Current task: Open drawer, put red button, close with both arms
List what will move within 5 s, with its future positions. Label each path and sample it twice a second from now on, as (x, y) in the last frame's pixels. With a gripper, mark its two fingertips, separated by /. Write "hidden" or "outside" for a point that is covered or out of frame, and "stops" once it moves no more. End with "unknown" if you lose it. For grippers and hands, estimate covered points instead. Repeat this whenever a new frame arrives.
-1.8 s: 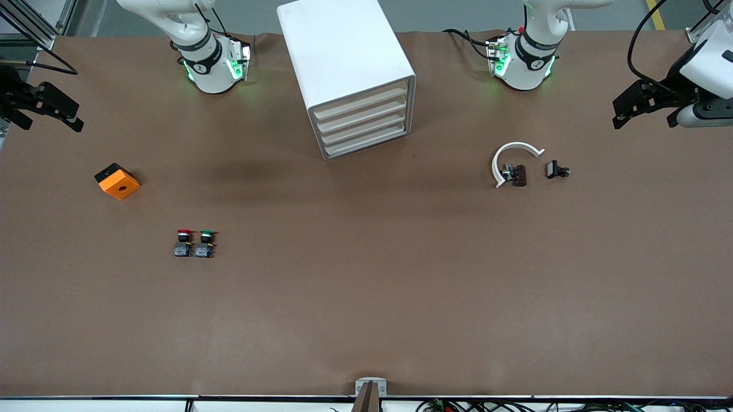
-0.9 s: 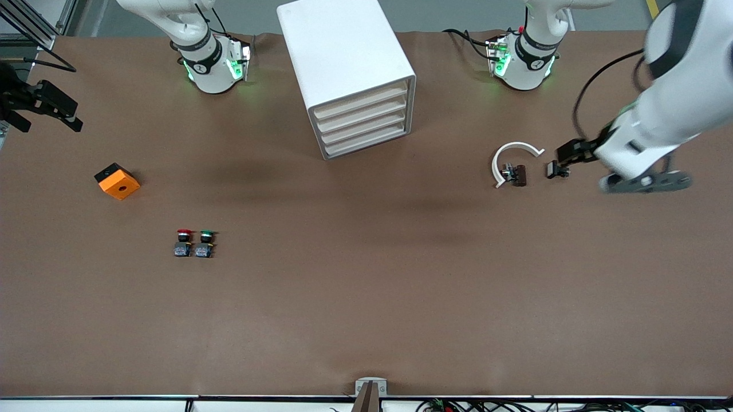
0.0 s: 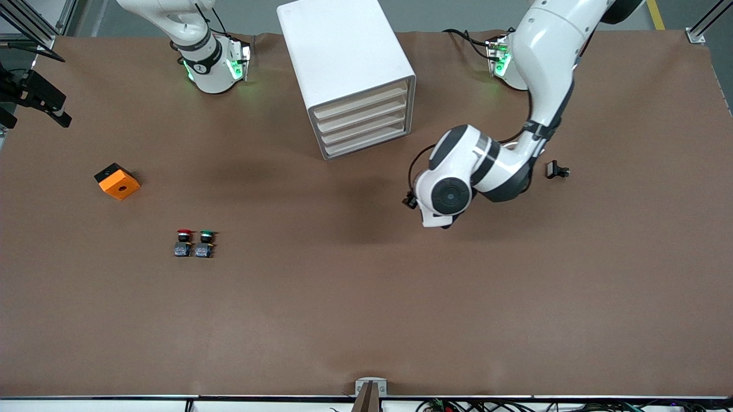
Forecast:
white drawer: (349, 78) (349, 78) (349, 78) (349, 78) (349, 78) (349, 78) (354, 91) (363, 113) (366, 121) (368, 126) (369, 132)
red push button: (183, 243) (183, 243) (183, 243) (183, 243) (183, 243) (183, 243) (183, 243) (182, 243) (181, 243) (187, 225) (236, 189)
robot's left gripper: (409, 192)/(428, 167) (377, 174)/(381, 144) (366, 150)/(368, 120) (360, 131)/(360, 106) (364, 121)/(362, 103) (364, 111)/(363, 108) (368, 123)/(368, 121) (378, 145)/(378, 143) (383, 151)/(382, 149) (385, 156)/(384, 153) (385, 161)/(385, 158)
robot's right gripper: (17, 125)/(68, 124) (38, 152)/(85, 151) (59, 177)/(103, 176) (100, 208)/(138, 207) (129, 228)/(163, 229) (145, 248)/(177, 249) (156, 251)/(186, 253) (162, 250)/(190, 251) (173, 251)/(186, 251) (167, 240)/(181, 242) (227, 193)/(241, 198)

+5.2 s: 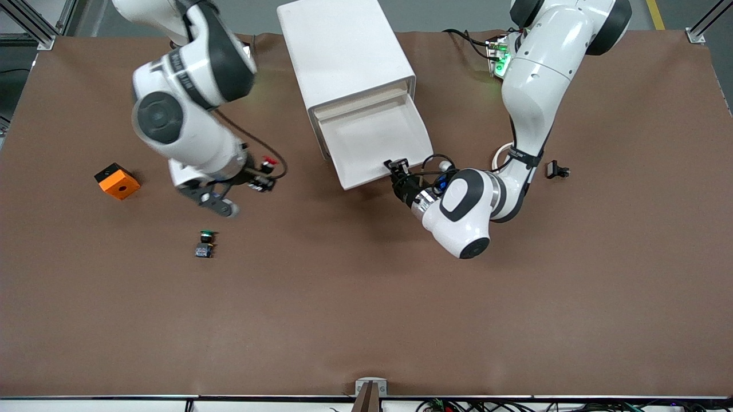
white drawer: (370, 134) (372, 141) (372, 141) (372, 141) (372, 141) (372, 141) (372, 141) (372, 141) (372, 141) (370, 135) (356, 99)
red push button: (263, 175) (327, 143) (368, 134) (379, 141) (379, 147) (374, 150) (370, 153) (370, 153) (370, 153) (370, 153) hidden
robot's left gripper: (386, 165)/(385, 162) (387, 192)/(385, 167) (409, 199)/(415, 164) (455, 206)/(471, 171) (493, 222)/(517, 190) (559, 214)/(593, 190) (546, 218)/(586, 201) (466, 224)/(504, 219) (408, 204)/(440, 201) (385, 189)/(416, 184) (370, 143)/(399, 137)
robot's right gripper: (254, 180)/(268, 187) (319, 142)/(332, 150) (358, 135)/(370, 143) (366, 148)/(378, 156) (361, 153)/(374, 160) (359, 149)/(378, 159) (352, 151)/(381, 166) (311, 171)/(343, 187) (214, 189)/(252, 200) (113, 197)/(156, 198) (72, 197)/(116, 195)

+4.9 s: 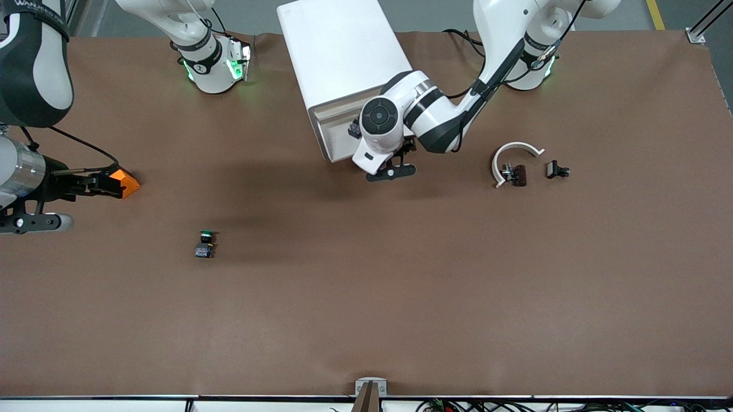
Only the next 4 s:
white drawer: (359, 105) (350, 79) stops
robot's left gripper: (372, 155)/(402, 149) (360, 125)/(389, 118) (365, 140)/(394, 130) (417, 198)/(449, 182) (501, 207)/(538, 189) (564, 183)/(611, 171) (616, 143)/(668, 139) (619, 116)/(670, 113) (612, 117)/(662, 115)
robot's right gripper: (76, 197)/(119, 194) (61, 193)/(105, 192) (32, 158)/(80, 158) (40, 148)/(88, 148) (34, 140)/(80, 140) stops

